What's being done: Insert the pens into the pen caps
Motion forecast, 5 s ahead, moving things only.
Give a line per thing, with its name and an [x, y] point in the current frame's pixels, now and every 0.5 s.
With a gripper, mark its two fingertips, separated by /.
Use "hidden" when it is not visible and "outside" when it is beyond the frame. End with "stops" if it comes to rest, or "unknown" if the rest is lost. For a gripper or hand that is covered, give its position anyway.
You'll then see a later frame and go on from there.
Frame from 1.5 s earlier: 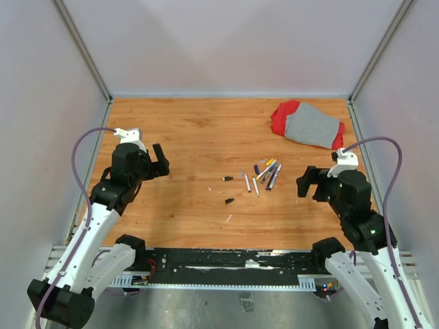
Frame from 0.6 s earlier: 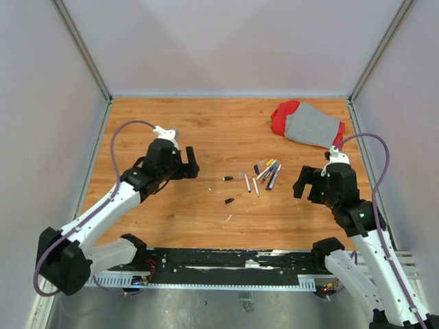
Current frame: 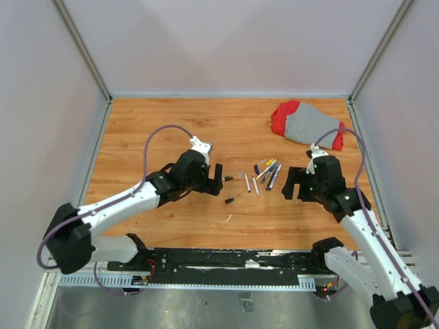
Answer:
white pen: [248, 182] [248, 182] [248, 182] [248, 182] [248, 182] [248, 182] [247, 182] [245, 182] [234, 183] [224, 183] [219, 183]
robot's left gripper: [201, 179]/[222, 185] [171, 169]/[196, 174] [166, 171]/[191, 175] [165, 171]/[190, 175] [165, 171]/[190, 175] [165, 171]/[190, 175] [162, 170]/[188, 173] [169, 174]/[193, 172] [196, 178]/[213, 177] [212, 175]/[224, 176] [217, 178]/[222, 178]
robot's right gripper: [283, 190]/[305, 191] [257, 187]/[272, 184] [244, 183]/[254, 181] [243, 186]/[250, 184] [245, 187]/[250, 186] [245, 188]/[249, 186] [248, 189]/[250, 189] [247, 189]/[249, 188] [234, 189]/[235, 189] [224, 189]/[225, 189] [219, 189]/[220, 189]

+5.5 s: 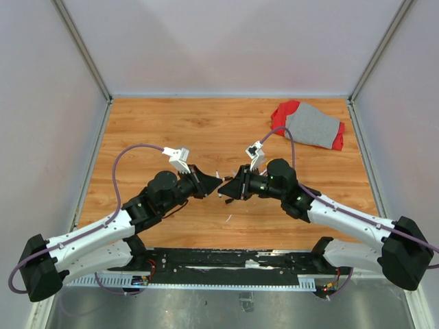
white pen: [218, 184] [217, 184] [217, 184] [219, 181] [218, 180] [217, 180] [212, 185] [206, 184] [199, 181] [191, 178] [184, 175]
robot's left gripper: [221, 180]/[221, 180] [219, 181]/[220, 181] [218, 180]/[219, 180] [215, 184]/[221, 184] [217, 183]/[221, 183] [218, 183]/[220, 183] [214, 186]/[215, 186] [208, 189]/[210, 189] [198, 181]/[200, 181] [192, 180]/[194, 180] [184, 176]/[186, 177]
robot's right gripper: [219, 189]/[221, 188] [216, 193]/[220, 191] [215, 196]/[216, 195] [217, 193]/[218, 192] [216, 191]/[217, 191] [215, 192]/[216, 191] [220, 194]/[229, 189] [239, 194]/[255, 188] [254, 203]/[272, 194] [251, 204]/[267, 194] [245, 199]/[262, 193]

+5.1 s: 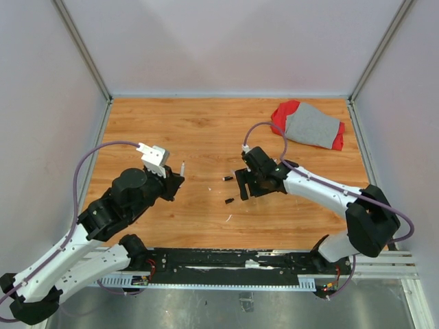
white pen: [182, 174] [175, 172] [167, 171] [160, 170] [159, 170] [159, 170] [159, 171] [160, 171] [160, 171] [162, 171] [175, 173]
black pen cap: [229, 201] [229, 201] [229, 201] hidden hidden hidden [241, 202] [241, 202] [241, 203] [243, 204] [250, 208]
robot's left gripper: [182, 176]/[184, 177] [175, 173]/[177, 174] [170, 174]/[172, 174] [160, 171]/[162, 172] [161, 171]/[163, 172] [160, 171]/[162, 172] [161, 172]/[163, 172] [162, 172]/[164, 172] [162, 172]/[164, 172] [162, 171]/[164, 172] [177, 174]/[179, 174]
robot's right gripper: [242, 196]/[260, 191] [235, 200]/[246, 187] [230, 201]/[234, 186] [227, 206]/[228, 193] [228, 204]/[228, 198] [229, 200]/[230, 197] [240, 202]/[243, 200] [238, 202]/[243, 198] [237, 200]/[241, 198] [238, 200]/[240, 198] [245, 202]/[247, 200]

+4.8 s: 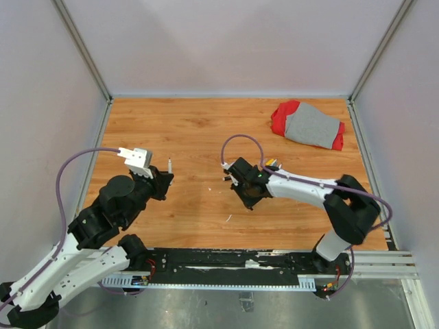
white pen: [170, 171] [185, 176] [202, 183] [219, 191] [231, 196] [233, 197] stops
black pen cap: [250, 208] hidden [249, 187] [249, 182] [245, 174] [240, 177] [237, 179] stops
robot's left gripper: [171, 173]/[173, 173] [186, 177]/[187, 178] [200, 183]/[202, 184] [224, 198]/[225, 199] [233, 198]/[234, 199] [235, 199]/[236, 201] stops
robot's right gripper: [246, 204]/[248, 202] [245, 196]/[247, 194] [250, 186]/[252, 185] [250, 176]/[251, 174] [246, 166]/[247, 165] [240, 170]/[240, 169] [238, 173]/[238, 172] stops

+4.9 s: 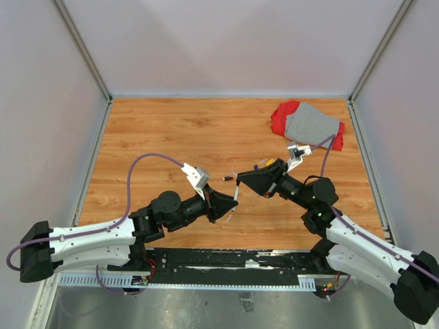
white pen: [235, 198] [235, 198] [235, 198] [235, 198] [235, 198] [236, 198] [236, 198] [236, 198] [237, 200] [237, 204] [236, 209]
black pen cap: [238, 182] [238, 182] [239, 182] [239, 182] [240, 182] [240, 182] [240, 182] [240, 183] [240, 186] [240, 191] [240, 196]
robot's right gripper: [238, 175]/[239, 174] [239, 176]/[239, 174] [239, 177]/[239, 176] [239, 177]/[239, 176] [240, 176]/[241, 175] [241, 176]/[241, 174] [241, 175]/[242, 174] [240, 177]/[241, 175] [240, 181]/[240, 180] [241, 187]/[241, 186] [239, 192]/[240, 190]

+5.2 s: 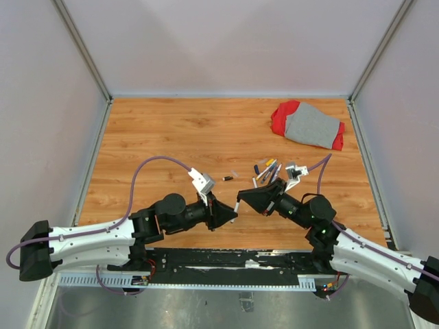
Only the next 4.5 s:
white pen: [235, 210] [235, 215] [234, 219] [233, 222] [231, 225] [230, 223] [229, 215] [228, 209] [232, 214] [238, 221]
black pen cap: [239, 198] [238, 203] [237, 207] [235, 210] [234, 214] [232, 211] [231, 203] [230, 197] [235, 205] [243, 212]
robot's left gripper: [236, 210]/[237, 212] [236, 215]/[237, 216] [236, 218]/[237, 220] [234, 221]/[235, 222] [234, 222]/[234, 224] [235, 220]/[235, 222] [236, 211]/[237, 212] [229, 207]/[230, 208] [231, 217]/[232, 219] [240, 222]/[241, 223]
robot's right gripper: [238, 195]/[239, 193] [237, 201]/[238, 199] [236, 205]/[237, 204] [235, 209]/[236, 208] [232, 215]/[233, 213] [237, 215]/[238, 213] [238, 213]/[243, 206] [252, 210]/[265, 199] [261, 200]/[276, 195] [263, 207]/[278, 201]

